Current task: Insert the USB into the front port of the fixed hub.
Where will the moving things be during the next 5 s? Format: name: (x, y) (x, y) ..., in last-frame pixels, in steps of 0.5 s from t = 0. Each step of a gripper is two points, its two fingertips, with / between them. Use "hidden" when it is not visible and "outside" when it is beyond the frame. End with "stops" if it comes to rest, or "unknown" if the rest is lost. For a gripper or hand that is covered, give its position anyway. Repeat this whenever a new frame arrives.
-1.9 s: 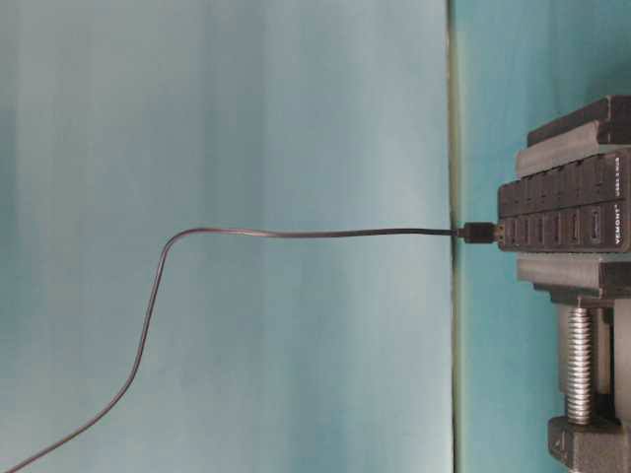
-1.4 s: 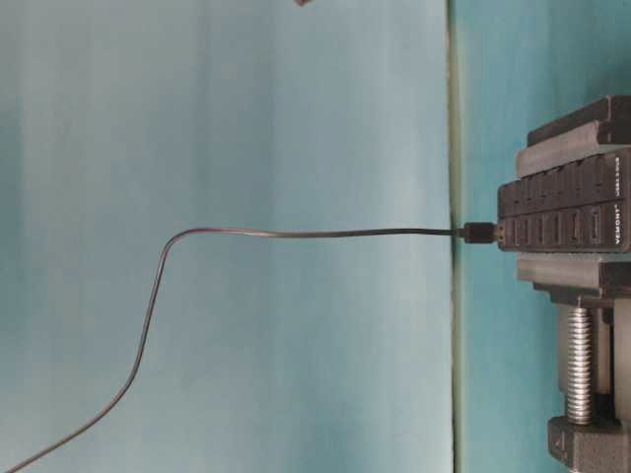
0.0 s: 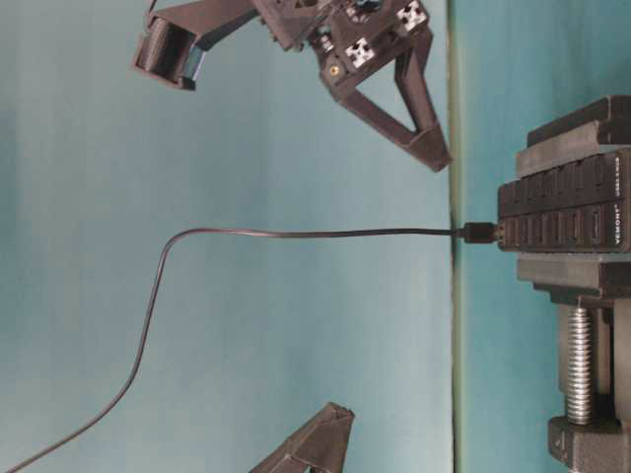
robot's left gripper: (261, 470)/(261, 471) (288, 466)/(288, 469) (313, 441)/(314, 444) (300, 427)/(300, 429) (298, 425)/(298, 427) (285, 418)/(285, 420) stops
robot's right gripper: (439, 167)/(439, 167) (430, 178)/(430, 178) (451, 185)/(451, 185) (464, 199)/(464, 199) (459, 210)/(459, 210) (455, 219)/(451, 215) (467, 233)/(441, 213) (471, 256)/(445, 233) (475, 260)/(449, 237) (478, 253)/(465, 243) (473, 251)/(470, 249)

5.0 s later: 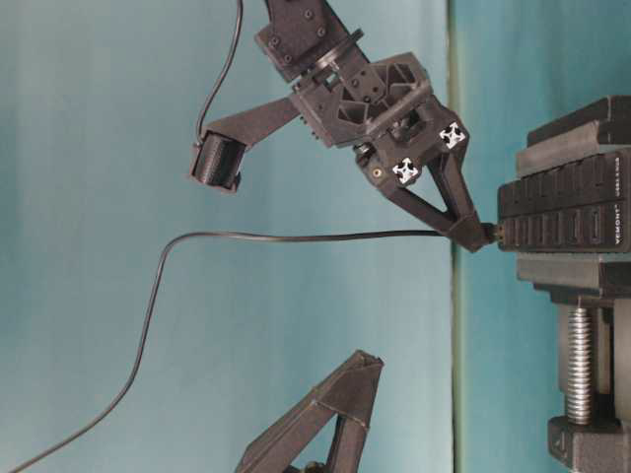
black USB plug: (481, 233) (444, 241) (406, 238) (417, 232) (424, 223) (430, 212) (501, 199) (525, 199) (515, 208) (531, 214) (546, 216)
robot's left gripper: (288, 416)/(288, 418) (283, 414)/(282, 416) (272, 410)/(272, 412) (269, 413)/(268, 415) (292, 426)/(292, 428) (307, 440)/(307, 443) (324, 427)/(324, 429) (334, 400)/(335, 403) (338, 396)/(338, 398) stops
robot's right gripper: (473, 251)/(470, 249) (431, 256)/(429, 254) (393, 251)/(391, 249) (407, 247)/(405, 246) (367, 245)/(365, 245) (388, 234)/(386, 234) (506, 211)/(503, 212) (515, 219)/(511, 219) (495, 225)/(492, 225) (519, 233)/(515, 233) (532, 236)/(528, 236)

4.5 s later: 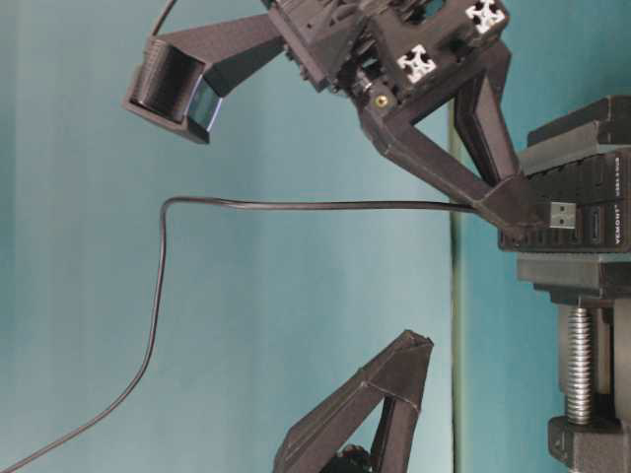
black USB plug: (531, 214) (546, 216) (550, 222) (557, 222) (559, 221) (567, 226) (571, 226) stops
robot's left gripper: (338, 396)/(338, 398) (340, 397)/(341, 399) (339, 396)/(340, 398) (339, 396)/(340, 398) (340, 396)/(340, 399) (334, 393)/(335, 395) (336, 390)/(337, 392) (336, 390)/(337, 392) (336, 390)/(337, 392) (332, 388)/(332, 390) (328, 388)/(328, 390)
robot's right gripper: (519, 233)/(516, 233) (533, 236)/(529, 236) (537, 242)/(533, 242) (546, 242)/(542, 242) (558, 238)/(554, 238) (577, 243)/(572, 243) (597, 236)/(592, 236) (592, 236)/(587, 236) (605, 233)/(576, 234) (562, 263)/(515, 259) (476, 253)/(446, 251)

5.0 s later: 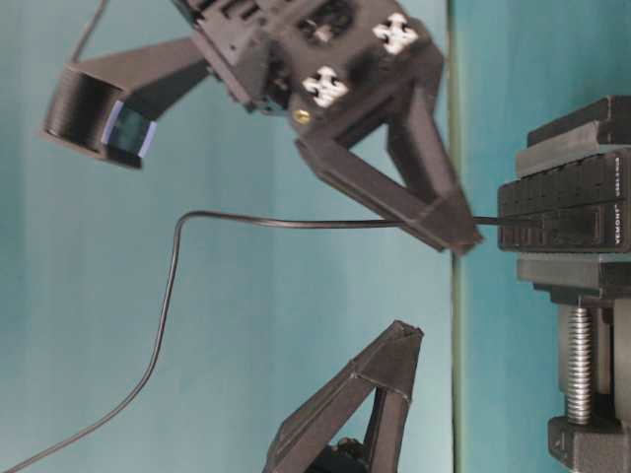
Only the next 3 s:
robot's left gripper: (328, 388)/(329, 390) (328, 390)/(329, 392) (355, 385)/(355, 387) (352, 388)/(353, 390) (332, 417)/(332, 419) (316, 446)/(317, 448) (318, 447)/(318, 449)
robot's right gripper: (473, 252)/(444, 250) (483, 233)/(452, 235) (518, 196)/(481, 205) (511, 177)/(475, 189) (533, 149)/(492, 164) (495, 147)/(462, 163) (502, 125)/(467, 144)

